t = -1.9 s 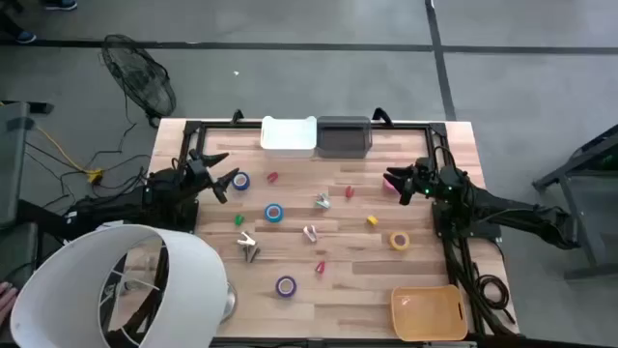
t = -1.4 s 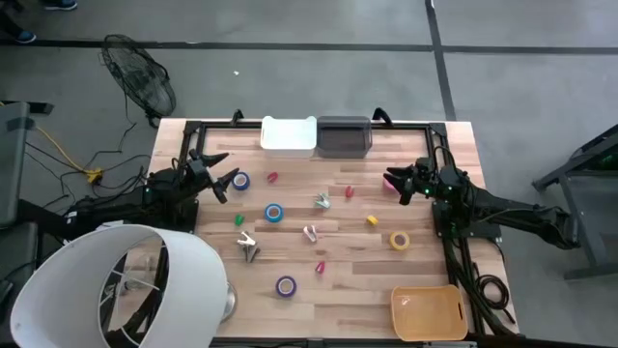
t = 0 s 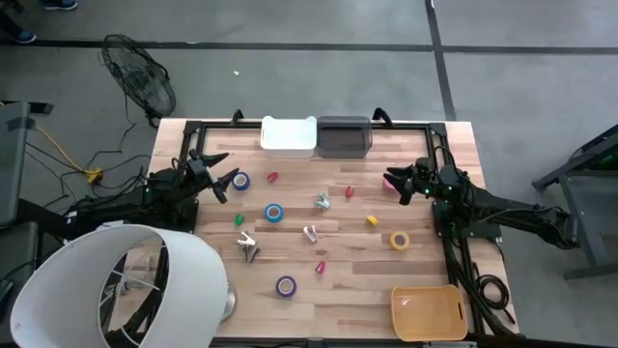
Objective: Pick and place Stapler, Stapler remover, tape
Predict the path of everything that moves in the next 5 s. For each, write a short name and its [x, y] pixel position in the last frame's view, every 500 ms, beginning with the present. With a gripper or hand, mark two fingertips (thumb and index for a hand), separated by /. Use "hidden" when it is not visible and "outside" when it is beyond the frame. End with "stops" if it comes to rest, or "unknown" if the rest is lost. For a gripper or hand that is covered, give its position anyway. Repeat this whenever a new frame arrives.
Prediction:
robot's right gripper: [383, 175]/[386, 170] [383, 175]/[386, 170] [383, 175]/[386, 170] [383, 175]/[386, 170] [382, 180]/[385, 175] [401, 176]/[409, 174] [400, 183]/[409, 182] [397, 182]/[406, 181] [394, 185]/[403, 184] [394, 187]/[401, 187] [399, 191]/[400, 190]

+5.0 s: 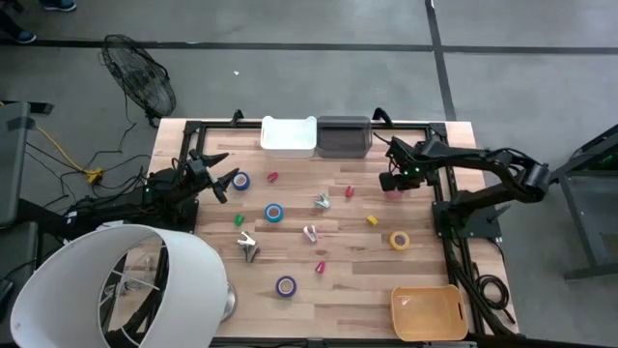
pink tape roll: [393, 189] [406, 212] [415, 250] [422, 280] hidden hidden hidden hidden [409, 304] stops
robot's right gripper: [399, 191]/[400, 190] [408, 212]/[410, 212] [419, 245]/[420, 243] [423, 288]/[422, 286] [417, 296]/[418, 294] [416, 303]/[418, 302] [411, 299]/[414, 298] [410, 304]/[421, 300] [408, 277]/[420, 271] [414, 228]/[425, 221] [403, 235]/[414, 231]

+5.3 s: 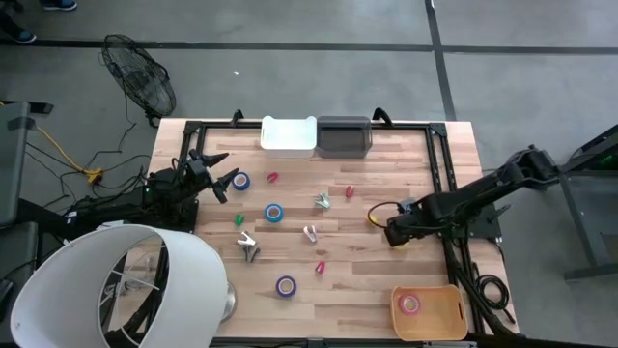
yellow tape roll: [399, 240] [399, 240] [399, 240] [404, 244] hidden hidden hidden hidden [440, 307] stops
robot's right gripper: [403, 237]/[414, 233] [404, 239]/[416, 236] [409, 239]/[412, 239] [412, 240]/[413, 239] [425, 259]/[426, 258] [439, 273]/[441, 272] [442, 296]/[443, 295] [439, 303]/[439, 301] [443, 303]/[444, 296] [445, 306]/[446, 294] [445, 297]/[444, 285]

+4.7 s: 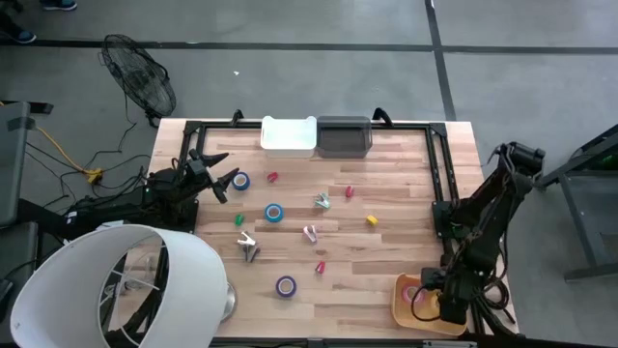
robot's right gripper: [446, 307]/[446, 295] [439, 281]/[440, 270] [413, 254]/[415, 243] [387, 227]/[394, 219] [369, 223]/[378, 213] [370, 228]/[379, 219] [375, 226]/[380, 221] [373, 217]/[376, 214] [362, 196]/[365, 193] [358, 153]/[361, 151] [353, 146]/[357, 143]

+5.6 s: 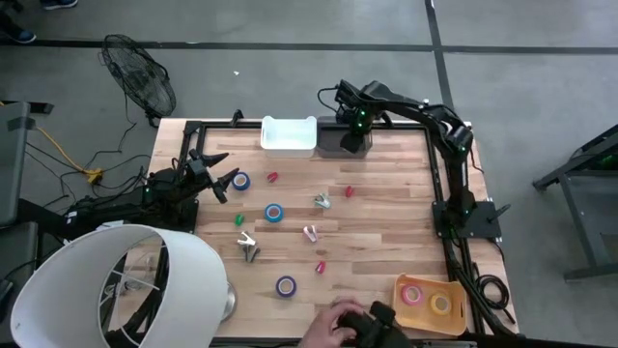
hand on the left: [355, 333]/[363, 311] [340, 346]/[350, 343] outside outside outside outside outside outside outside outside [355, 346]/[369, 337]
robot's right gripper: [353, 145]/[357, 139] [350, 168]/[346, 161] [356, 186]/[349, 181] [353, 187]/[346, 182] [357, 191]/[346, 185] [355, 196]/[344, 190] [356, 193]/[345, 187] [355, 193]/[347, 188] [353, 191]/[349, 189] [342, 168]/[341, 164] [347, 139]/[350, 136]

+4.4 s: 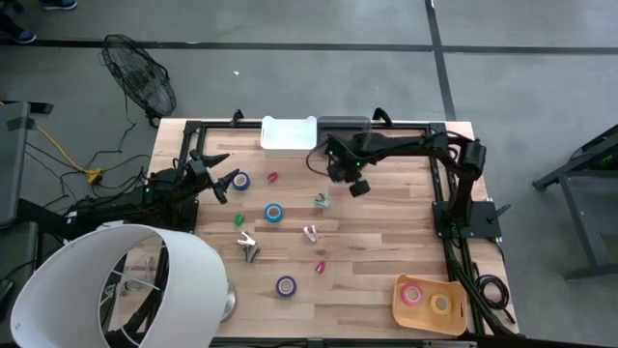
robot's right gripper: [343, 176]/[342, 173] [346, 141]/[348, 138] [349, 141]/[352, 138] [340, 143]/[347, 139] [328, 162]/[333, 154] [332, 176]/[336, 167] [334, 198]/[339, 188] [329, 210]/[334, 195] [323, 210]/[329, 196] [322, 207]/[326, 199] [323, 204]/[325, 200]

